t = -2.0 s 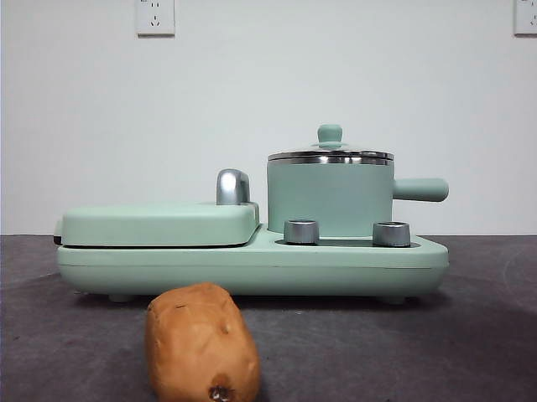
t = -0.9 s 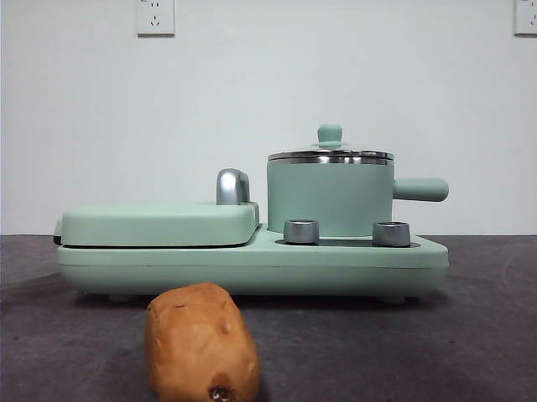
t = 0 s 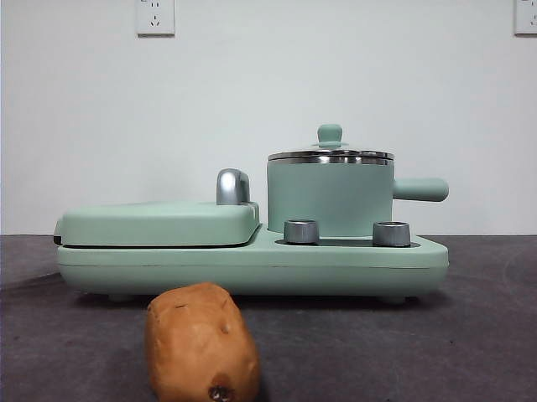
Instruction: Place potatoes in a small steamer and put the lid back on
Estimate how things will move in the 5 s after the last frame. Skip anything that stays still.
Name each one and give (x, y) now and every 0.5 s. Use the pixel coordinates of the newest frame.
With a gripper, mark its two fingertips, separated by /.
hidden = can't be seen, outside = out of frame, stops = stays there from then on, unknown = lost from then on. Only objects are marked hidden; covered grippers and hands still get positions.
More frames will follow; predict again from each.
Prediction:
glass lid with green knob: (331, 148) (331, 148) (331, 148) (331, 148) (331, 148) (331, 148) (331, 148) (331, 134) (326, 103) (254, 59) (180, 43)
left gripper: outside outside (180, 28)/(226, 2) (249, 94)/(301, 58) (298, 120)/(352, 103) (312, 140)/(360, 128) (318, 140)/(349, 133) (321, 122)/(344, 117) (315, 87)/(339, 81) (245, 40)/(268, 35) (172, 23)/(196, 21)

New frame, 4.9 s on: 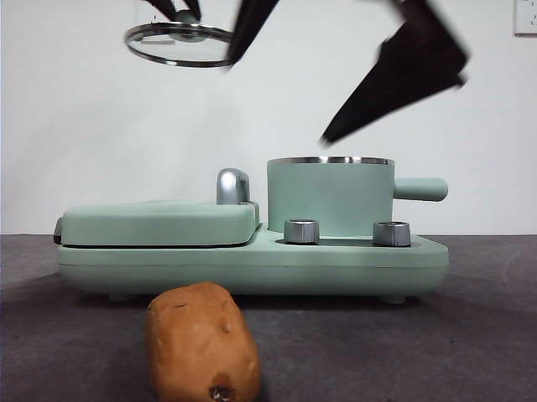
glass lid with green knob: (184, 42) (156, 47) (154, 47) (154, 47) (154, 47) (156, 47) (159, 46) (161, 46) (175, 43) (195, 40) (236, 61)
orange-brown potato: (201, 347) (201, 347) (204, 347) (220, 308) (266, 158) (310, 110) (320, 163) (326, 172) hidden hidden hidden
left gripper: (176, 23)/(200, 20) (147, 28)/(172, 25) (145, 28)/(170, 26) (145, 28)/(170, 26) (145, 28)/(170, 26) (147, 27)/(172, 26) (150, 27)/(175, 25) (152, 27)/(177, 25) (164, 24)/(190, 22) (184, 20)/(209, 18) (225, 39)/(251, 36)
right gripper: (228, 67)/(324, 142) (136, 218)/(261, 247) (140, 345)/(265, 341) (170, 326)/(258, 310) (232, 167)/(294, 160) (287, 113)/(331, 115) (302, 166)/(339, 168) (307, 173)/(342, 174) (303, 158)/(354, 163) (349, 31)/(406, 48) outside

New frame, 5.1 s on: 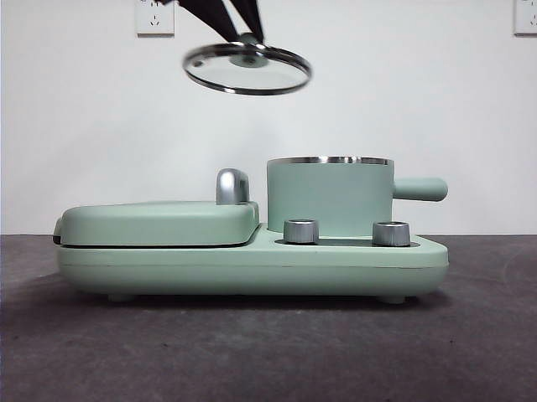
glass lid with green knob: (248, 67) (304, 103) (323, 129) (330, 142) (332, 147) stops
left gripper: (237, 44)/(263, 42) (293, 86)/(318, 80) (312, 114)/(337, 108) (320, 129)/(344, 124) (321, 134)/(345, 130) (293, 108)/(332, 95) (255, 70)/(314, 44) outside outside outside outside

